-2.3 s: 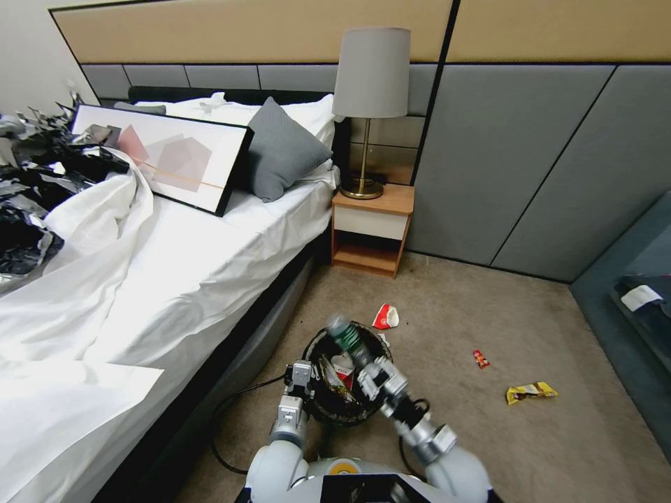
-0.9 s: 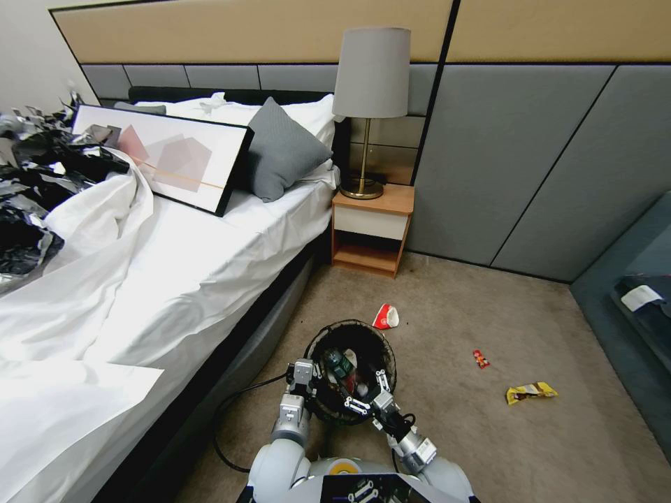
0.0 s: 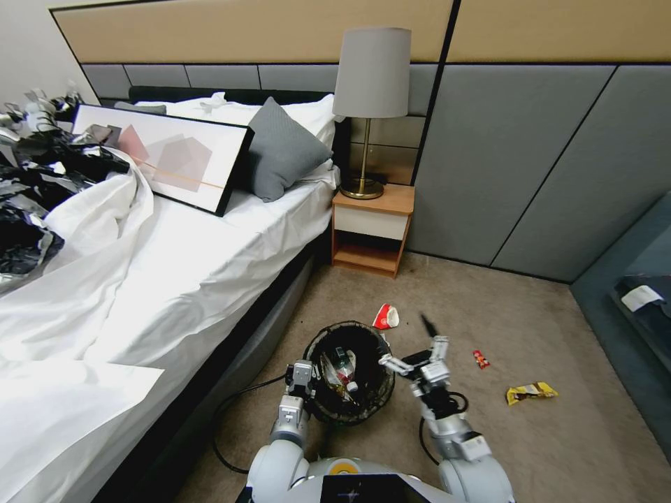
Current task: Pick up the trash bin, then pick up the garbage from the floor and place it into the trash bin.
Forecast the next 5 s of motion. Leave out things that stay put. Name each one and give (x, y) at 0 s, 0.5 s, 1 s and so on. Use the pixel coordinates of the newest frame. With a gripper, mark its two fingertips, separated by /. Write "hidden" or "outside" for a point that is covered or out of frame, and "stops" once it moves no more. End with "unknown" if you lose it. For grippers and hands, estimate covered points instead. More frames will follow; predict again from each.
yellow snack wrapper: (530, 392) (530, 392) (528, 390) (508, 376) (460, 348) (419, 328) (398, 322) (398, 322) (398, 322) (399, 328) (404, 349)
small red candy wrapper: (480, 358) (480, 358) (478, 357) (460, 348) (419, 329) (381, 318) (362, 314) (362, 314) (362, 315) (361, 315) hidden
robot's right gripper: (416, 315)/(374, 331) (472, 332)/(425, 332) (473, 336)/(427, 335) (474, 335)/(428, 333) (473, 334)/(428, 333) (472, 333)/(426, 332) (473, 331)/(428, 330) (468, 322)/(424, 321) (471, 321)/(426, 320) (467, 323)/(422, 322) (466, 323)/(422, 323)

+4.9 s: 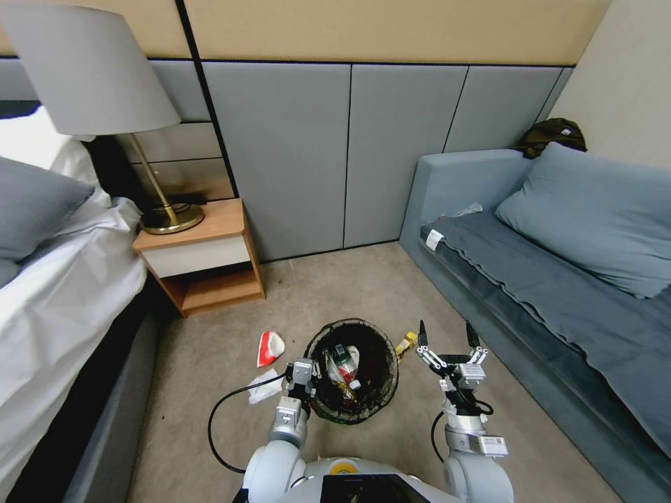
robot's right gripper: (466, 323)/(422, 323) (462, 320)/(418, 322) (461, 305)/(418, 306) (447, 304)/(411, 301) (423, 340)/(394, 337) (413, 361)/(387, 357) (411, 356)/(386, 352) (412, 358)/(390, 354) (411, 362)/(397, 360) (406, 360)/(404, 360) (407, 358)/(407, 358)

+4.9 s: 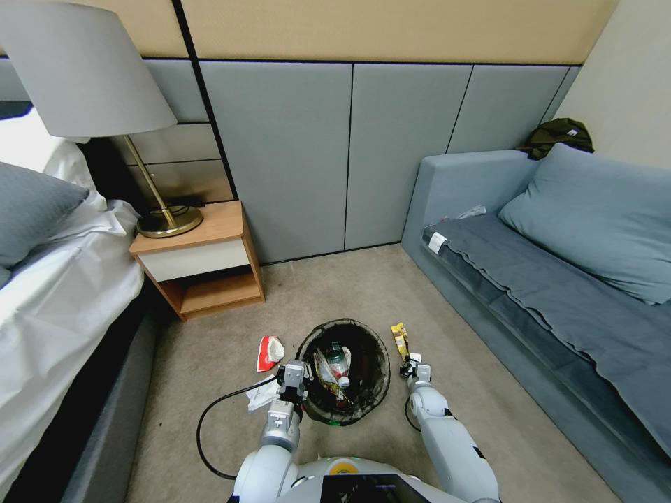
black mesh trash bin: (343, 372) (343, 372) (343, 372) (341, 369) (341, 367) (341, 367) (340, 366) (339, 366) (336, 364) stops
clear plastic bottle with green label: (339, 365) (340, 365) (340, 365) (337, 362) (337, 360) (337, 359) (338, 358) (337, 357) (333, 357) stops
yellow snack wrapper: (403, 345) (406, 315) (382, 270) (343, 312) (330, 343) (332, 362) (335, 370) (337, 371) (333, 369) stops
robot's left gripper: (306, 348)/(307, 348) (307, 348)/(307, 348) (307, 348)/(307, 348) (305, 346)/(306, 346) (305, 344)/(306, 344) (305, 344)/(305, 344) (304, 344)/(305, 344) (304, 343)/(305, 343) (299, 343)/(300, 343) stops
robot's right gripper: (406, 359)/(406, 359) (408, 331)/(408, 331) (384, 295)/(384, 295) (344, 341)/(344, 341) (339, 369)/(339, 369) (344, 375)/(343, 376) (354, 369)/(337, 382) (367, 359)/(336, 382) (438, 301)/(393, 308) (450, 328)/(409, 328) (450, 328)/(409, 329)

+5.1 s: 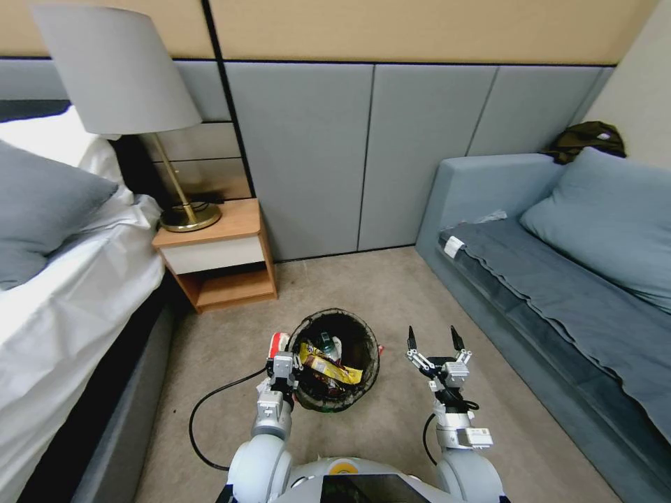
robot's right gripper: (450, 328)/(409, 328) (449, 327)/(408, 328) (449, 327)/(408, 327) (438, 313)/(402, 317) (418, 309)/(388, 316) (405, 326)/(382, 337) (396, 332)/(376, 346) (395, 341)/(376, 353) (398, 346)/(379, 357) stops

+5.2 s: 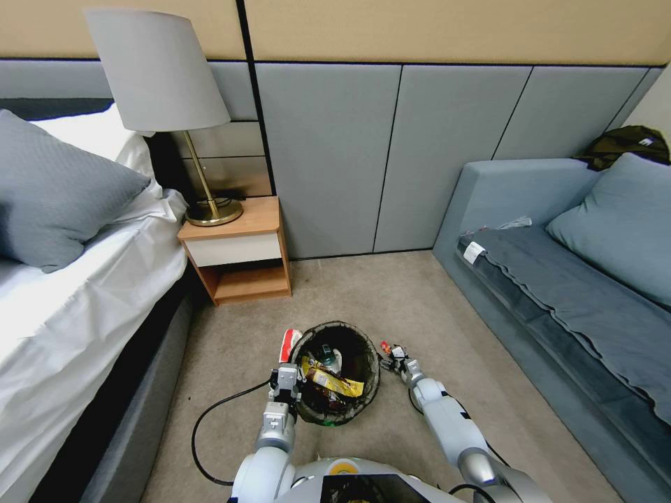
small red candy wrapper: (387, 349) (386, 350) (389, 351) (391, 351) (390, 340) (379, 306) (351, 332) (344, 346) (346, 348) (351, 353) (352, 357)
robot's right gripper: (395, 349)/(379, 358) (393, 355)/(383, 360) (391, 359)/(389, 360) (392, 359)/(392, 359) (390, 339)/(390, 339) (377, 306)/(377, 306) (345, 332)/(345, 332) (336, 353)/(336, 353) (343, 347)/(343, 347) (352, 339)/(337, 350) (361, 329)/(332, 349)

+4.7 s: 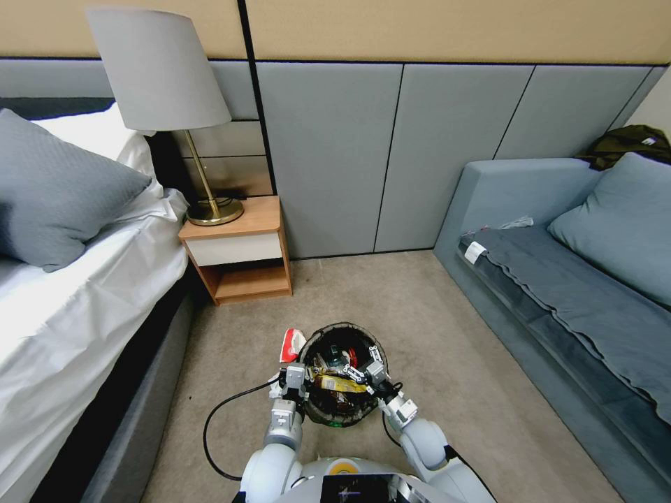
robot's right gripper: (358, 336)/(336, 352) (371, 312)/(338, 332) (417, 286)/(377, 295) (421, 292)/(382, 299) (418, 296)/(380, 303) stops

